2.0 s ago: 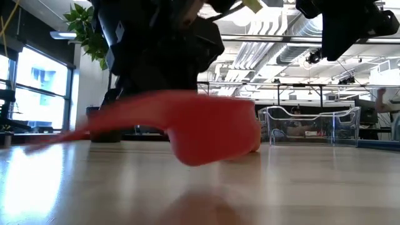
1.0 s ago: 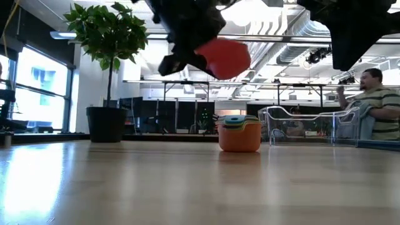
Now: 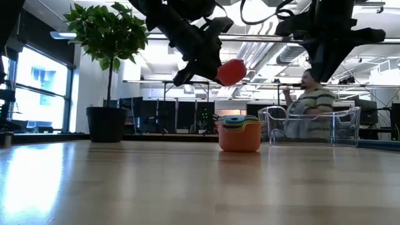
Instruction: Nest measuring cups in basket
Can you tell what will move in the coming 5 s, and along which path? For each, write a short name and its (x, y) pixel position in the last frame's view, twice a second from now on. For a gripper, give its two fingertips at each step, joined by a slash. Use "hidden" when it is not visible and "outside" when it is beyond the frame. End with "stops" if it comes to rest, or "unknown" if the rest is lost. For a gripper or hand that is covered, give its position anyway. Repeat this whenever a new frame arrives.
red measuring cup: (231, 72) (233, 90) (234, 96) (235, 101) (235, 105) (236, 104) (239, 106) (239, 114) (238, 118) stops
robot's left gripper: (226, 85)/(226, 84) (226, 100)/(226, 100) (229, 109)/(229, 109) (229, 110)/(230, 109) (226, 112)/(228, 110) (226, 112)/(228, 110) (229, 110)/(231, 108) (227, 111)/(232, 106) (228, 108)/(233, 102) (205, 121)/(210, 117) (204, 123)/(208, 121)
robot's right gripper: (318, 83)/(323, 83) (309, 85)/(313, 85) (309, 85)/(313, 85) (309, 85)/(313, 85) (309, 85)/(314, 85) (309, 85)/(314, 85) (309, 85)/(314, 85) (307, 84)/(311, 85) (311, 84)/(315, 85) (284, 82)/(288, 84) (266, 119)/(272, 121)

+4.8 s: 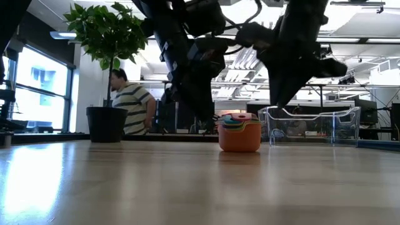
robot's left gripper: (204, 123)/(208, 119) (202, 124)/(205, 123) (203, 124)/(206, 123) (203, 124)/(207, 123) (203, 98)/(206, 95) (202, 59)/(204, 55) (199, 56)/(202, 52) (199, 56)/(202, 52) (199, 57)/(202, 53) (176, 57)/(178, 53) (154, 28)/(153, 23)
robot's right gripper: (274, 106)/(280, 108) (261, 123)/(266, 124) (251, 121)/(256, 122) (261, 121)/(266, 123) (325, 85)/(330, 87) outside outside outside outside outside (296, 113)/(296, 113)

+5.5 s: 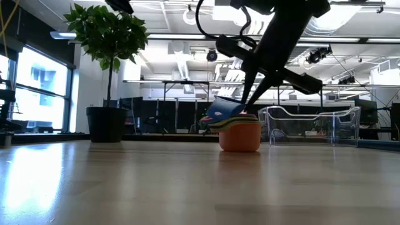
dark blue measuring cup: (224, 109) (220, 98) (227, 97) (230, 108) (230, 115) (229, 116) (229, 116) (229, 116) (229, 116) (230, 116) (233, 116)
robot's left gripper: (132, 14)/(130, 9) (123, 11)/(120, 7) (123, 10)/(119, 7) (120, 12)/(117, 8) (120, 12)/(116, 9) (117, 14)/(114, 10) (118, 15)/(117, 10) (119, 18)/(120, 14) stops
robot's right gripper: (242, 111)/(242, 111) (243, 99)/(243, 99) (248, 99)/(248, 99) (251, 103)/(253, 103) (250, 103)/(254, 104) (198, 69)/(201, 73) (186, 49)/(189, 51) (189, 57)/(191, 59) (189, 96)/(192, 97) (199, 109)/(201, 110) (214, 117)/(216, 118)

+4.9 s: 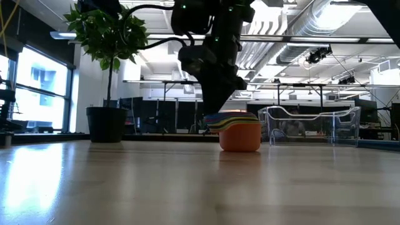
red measuring cup: (231, 119) (241, 119) stops
dark blue measuring cup: (231, 116) (241, 116) stops
green measuring cup: (233, 124) (242, 124) stops
light blue measuring cup: (232, 121) (242, 121) stops
robot's left gripper: (119, 19)/(121, 14) (119, 19)/(121, 14) (117, 11)/(118, 6) outside outside outside (59, 12)/(48, 3) (67, 49)/(57, 44) stops
robot's right gripper: (208, 117)/(210, 118) (223, 118)/(225, 119) (220, 113)/(222, 114) (193, 82)/(197, 84) (160, 48)/(165, 53) (154, 37)/(160, 42) (143, 15)/(147, 20) outside outside outside (221, 28)/(225, 30)

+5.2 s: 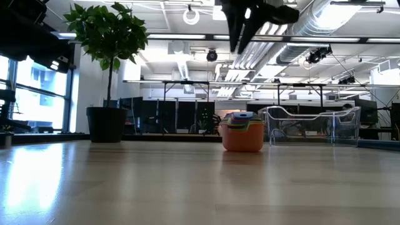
robot's right gripper: (233, 51)/(237, 53) (234, 78)/(242, 80) (219, 77)/(243, 83) (221, 93)/(255, 99) (223, 113)/(258, 117) (226, 127)/(259, 128) (229, 134)/(253, 135) (238, 135)/(253, 135) (243, 136)/(259, 135) (244, 136)/(260, 134) (245, 128)/(260, 128)

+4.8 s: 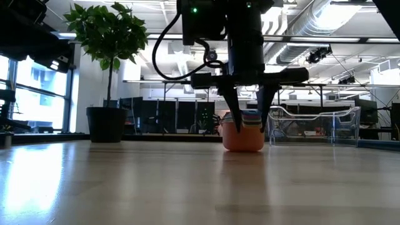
red measuring cup: (246, 116) (247, 108) (247, 107) (253, 94) (264, 80) (275, 71) (290, 72) (294, 88) (291, 101) (292, 109) (296, 117)
dark blue measuring cup: (246, 113) (248, 105) (248, 104) (254, 91) (265, 77) (275, 68) (291, 70) (294, 86) (291, 99) (293, 107) (296, 115)
orange measuring cup: (243, 136) (245, 128) (245, 126) (251, 113) (261, 97) (272, 85) (288, 84) (290, 99) (287, 112) (289, 121) (291, 128)
yellow measuring cup: (244, 127) (246, 119) (246, 117) (252, 104) (263, 89) (274, 78) (289, 79) (292, 94) (289, 107) (291, 115) (294, 123)
green measuring cup: (245, 122) (246, 114) (246, 112) (252, 100) (263, 85) (274, 75) (290, 75) (292, 91) (289, 104) (291, 112) (294, 120)
light blue measuring cup: (245, 119) (246, 111) (246, 109) (252, 97) (263, 82) (274, 73) (290, 74) (293, 89) (290, 102) (292, 111) (295, 118)
robot's right gripper: (242, 133)/(258, 132) (244, 122)/(259, 122) (243, 121)/(257, 120) (250, 110)/(264, 109) (268, 84)/(281, 83) (275, 67)/(286, 66) (294, 81)/(303, 79) (304, 95)/(310, 95) (303, 105)/(307, 105) (307, 120)/(309, 120) (311, 125)/(313, 124)

